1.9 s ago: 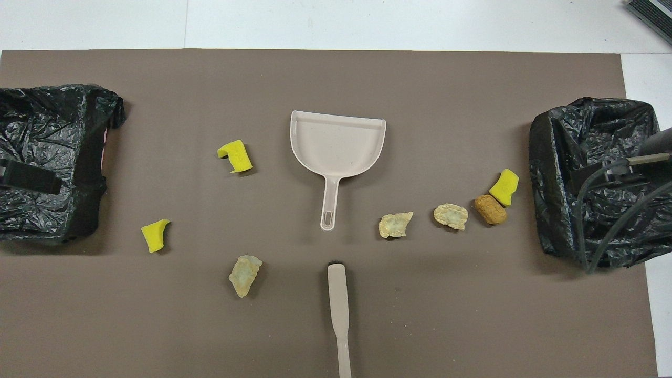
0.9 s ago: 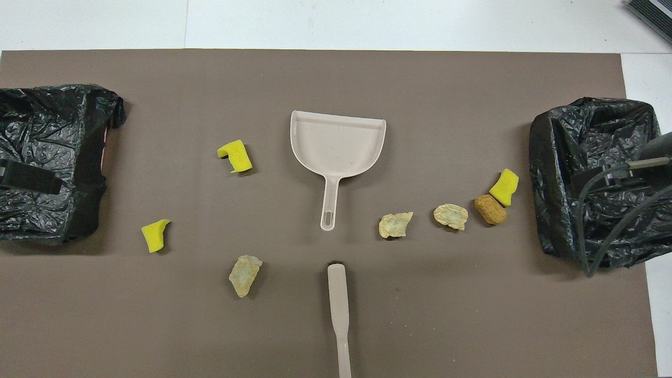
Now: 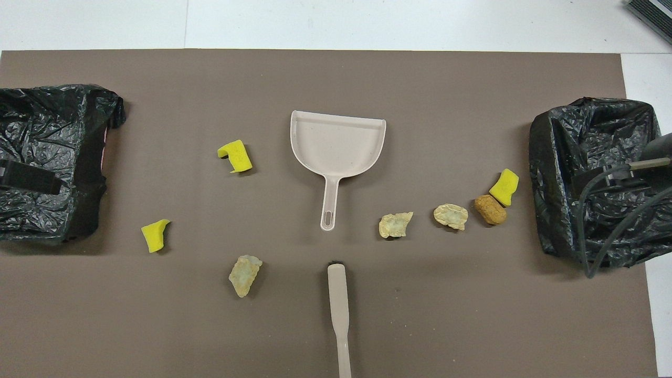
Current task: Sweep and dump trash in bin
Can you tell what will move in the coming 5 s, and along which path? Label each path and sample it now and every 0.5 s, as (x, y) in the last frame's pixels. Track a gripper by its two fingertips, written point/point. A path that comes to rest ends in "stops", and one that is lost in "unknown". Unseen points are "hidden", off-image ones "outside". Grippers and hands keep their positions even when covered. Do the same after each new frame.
beige hand brush: (340, 325) (340, 325) (340, 325) (340, 325) (340, 325) (340, 325) (340, 325) (340, 325) (340, 325) (295, 330) (217, 285)
robot's left gripper: (51, 185)/outside (53, 187)/outside (82, 217)/(19, 205) (178, 261)/(121, 250) (283, 298)/(233, 292) (333, 328)/(288, 324) (365, 349)/(323, 345) (358, 359)/(330, 358) (350, 353)/(336, 353) (302, 356)/(291, 357) (228, 304)/(216, 307)
robot's right gripper: (632, 184)/(575, 189) (631, 185)/(574, 190) (631, 188)/(574, 193) (634, 187)/(577, 192) (618, 182)/(562, 188) (562, 178)/(510, 187) (467, 176)/(421, 180) (398, 182)/(355, 179) (357, 195)/(322, 190) (338, 193)/(314, 191) (339, 195)/(315, 194)

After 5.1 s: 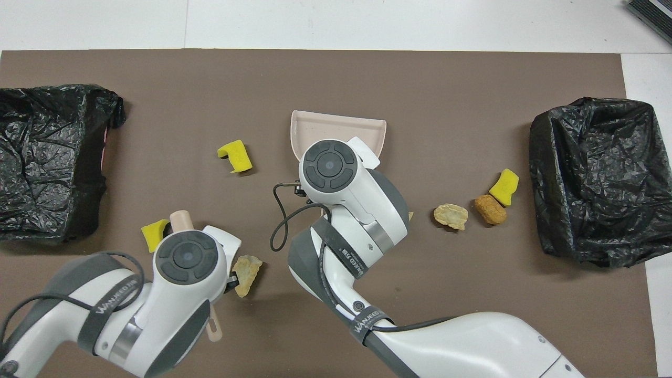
beige dustpan: (336, 153) (335, 155) (337, 146) (355, 156) (363, 191) (358, 220) (348, 223) (345, 223) stops
beige hand brush: (196, 273) (131, 259) (138, 257) (172, 259) (210, 252) (199, 196) (175, 150) (185, 160) (207, 194) (216, 229) (212, 277)
hooked yellow sponge piece: (236, 155) (236, 155) (236, 155) (236, 155) (236, 155) (236, 155) (236, 155) (238, 157) (263, 192) (280, 215) (280, 215)
pointed yellow sponge piece: (154, 234) (154, 234) (156, 234) (195, 237) (241, 237) stops
robot's left gripper: (209, 293)/(197, 298) (142, 275)/(131, 282) (141, 275)/(129, 282) (179, 280)/(167, 282) (210, 276)/(199, 273) (197, 218)/(186, 215) (170, 173)/(160, 169) (177, 180)/(168, 174) (190, 212)/(184, 204) (206, 255)/(196, 247) (199, 296)/(186, 296)
robot's right gripper: (346, 194)/(316, 192) (337, 201)/(323, 201) (344, 194)/(331, 197) (413, 183)/(404, 194) (423, 191)/(421, 204) (411, 208)/(412, 221) (401, 208)/(402, 221) stops

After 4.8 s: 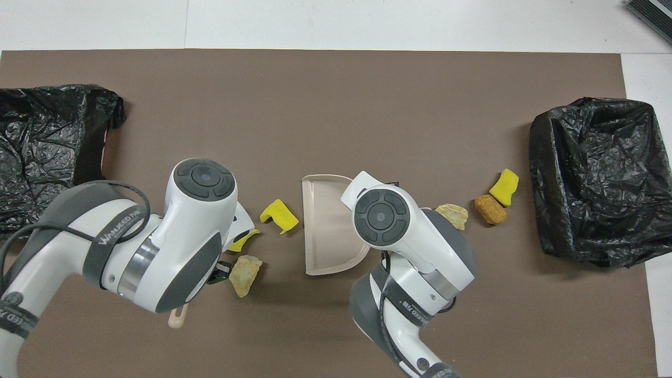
beige dustpan: (342, 224) (341, 226) (338, 227) (334, 228) (335, 227) (342, 222) (374, 202) (453, 186) (541, 171) (623, 153) (669, 139)
beige hand brush: (206, 269) (224, 288) (258, 267) (309, 267) (303, 283) (277, 311) (287, 348) (304, 364) stops
hooked yellow sponge piece: (280, 215) (281, 215) (288, 210) (333, 203) (338, 206) (345, 200) (376, 177) (450, 159) (537, 144) (622, 126) (661, 117)
pointed yellow sponge piece: (243, 237) (245, 232) (266, 213) (317, 208) (322, 214) (321, 206) (348, 187) (422, 173) (510, 159) (593, 142) (633, 132)
wedge-shaped bread chunk: (245, 275) (247, 273) (278, 254) (327, 249) (328, 247) (326, 241) (361, 224) (443, 210) (531, 195) (612, 178) (649, 167)
robot's left gripper: (194, 280)/(182, 277) (231, 307)/(220, 310) (270, 284)/(260, 289) (319, 286)/(308, 288) (312, 303)/(300, 304) (281, 332)/(269, 332) outside outside outside outside (317, 360)/(278, 360)
robot's right gripper: (397, 209)/(398, 222) (395, 211)/(397, 224) (393, 212)/(395, 225) (389, 215)/(391, 228) (389, 215)/(390, 228) (395, 209)/(396, 222) (437, 179)/(440, 193) (509, 154)/(514, 168) (616, 135)/(622, 150) outside outside

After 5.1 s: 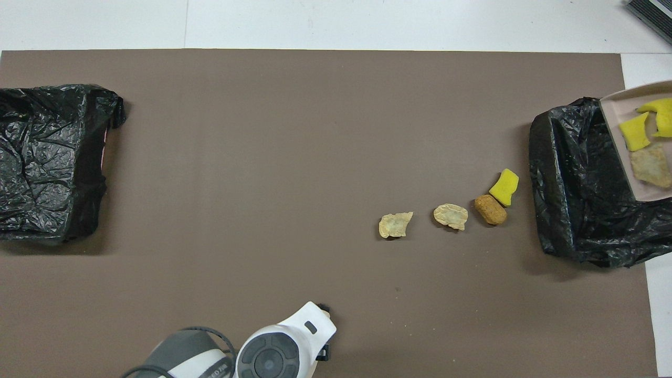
beige dustpan: (671, 138) (671, 138) (671, 143) (671, 150) (671, 156) (671, 166) (671, 167) (671, 163) (671, 158) (649, 171) (580, 189)
hooked yellow sponge piece: (664, 117) (665, 120) (666, 136) (668, 147) (671, 156) (667, 165) (667, 169) (649, 168) (614, 151) (608, 154) (608, 156)
pointed yellow sponge piece: (635, 131) (639, 132) (619, 156) (619, 159) (621, 160) (621, 160) (621, 160) (621, 160) (621, 160) hidden (621, 160)
wedge-shaped bread chunk: (651, 166) (655, 164) (610, 191) (608, 192) (609, 192) (609, 192) (609, 192) (609, 192) (609, 192) hidden (609, 192)
robot's left gripper: (315, 352)/(274, 352) (267, 279)/(219, 276) (164, 230)/(105, 221) (100, 194)/(34, 183) (82, 193)/(16, 183) (77, 194)/(10, 184) (76, 194)/(9, 184) (75, 194)/(9, 185) (72, 194)/(5, 185) stops

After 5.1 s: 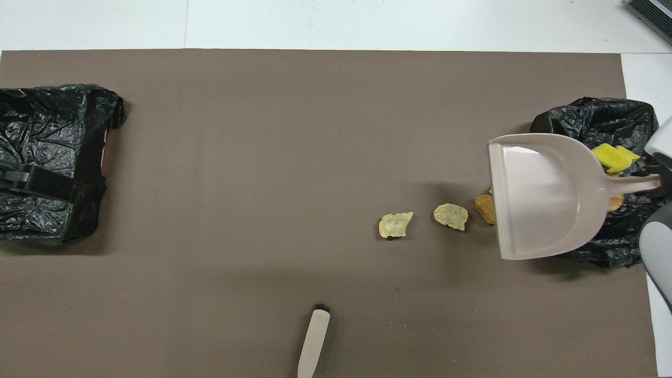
beige dustpan: (556, 194) (450, 172) (392, 141) (360, 135) (331, 155) (324, 158) stops
robot's left gripper: (69, 194)/(2, 185) (69, 194)/(2, 185) (69, 194)/(2, 185) (69, 194)/(2, 185) (69, 194)/(2, 185) (69, 194)/(2, 185) (69, 194)/(2, 185) (73, 194)/(6, 185) (132, 181)/(71, 172) (251, 184)/(200, 180) (322, 192)/(277, 192)
robot's right gripper: (637, 173)/(640, 189) (512, 175)/(510, 190) (448, 180)/(438, 190) (392, 190)/(379, 195) (341, 208)/(328, 209) (343, 205)/(314, 206) (359, 207)/(317, 206) (362, 265)/(319, 259) (336, 341)/(294, 333) outside/(280, 375) outside

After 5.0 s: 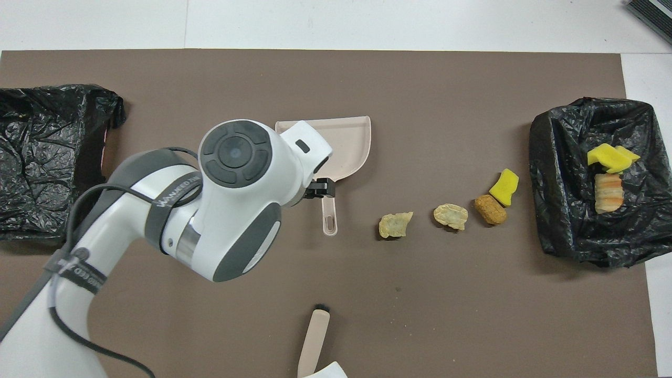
beige dustpan: (324, 158) (324, 158) (324, 158) (322, 158) (319, 163) (318, 184) (320, 208) (335, 225) (334, 233) (331, 243) (330, 244)
beige hand brush: (308, 366) (308, 365) (315, 336) (346, 307) (392, 281) (454, 256) (516, 234) (542, 222) (516, 227) (458, 239) (387, 268)
pale angular food scrap: (395, 225) (395, 225) (395, 225) (395, 225) (395, 225) (395, 225) (395, 225) (395, 225) (394, 225) (392, 226) (335, 233)
pale oval food scrap: (450, 216) (450, 216) (450, 216) (450, 216) (450, 216) (450, 216) (450, 216) (450, 216) (443, 221) (415, 237) (368, 268)
brown nugget: (489, 209) (489, 209) (489, 209) (489, 209) (489, 209) hidden (489, 209) (489, 209) (477, 211) (430, 219) (351, 253)
small yellow sponge piece: (504, 187) (504, 187) (504, 187) (504, 187) (504, 187) (504, 187) (504, 187) (504, 187) (489, 190) (437, 197) (365, 225)
robot's left gripper: (319, 191)/(274, 191) (340, 195)/(299, 197) (343, 197)/(306, 199) (332, 202)/(315, 203) (312, 203)/(300, 201) (285, 221)/(275, 211) (272, 232)/(267, 220) (284, 247)/(281, 234) (284, 253)/(281, 240) (278, 265)/(275, 251) (276, 266)/(273, 253)
robot's right gripper: outside outside (308, 374)/(298, 371) (335, 339)/(325, 336) (388, 313)/(376, 310) (456, 283)/(444, 282) (529, 259)/(517, 260) (558, 246)/(547, 249) (534, 247)/(524, 250) (468, 263)/(457, 264) (397, 294)/(387, 296)

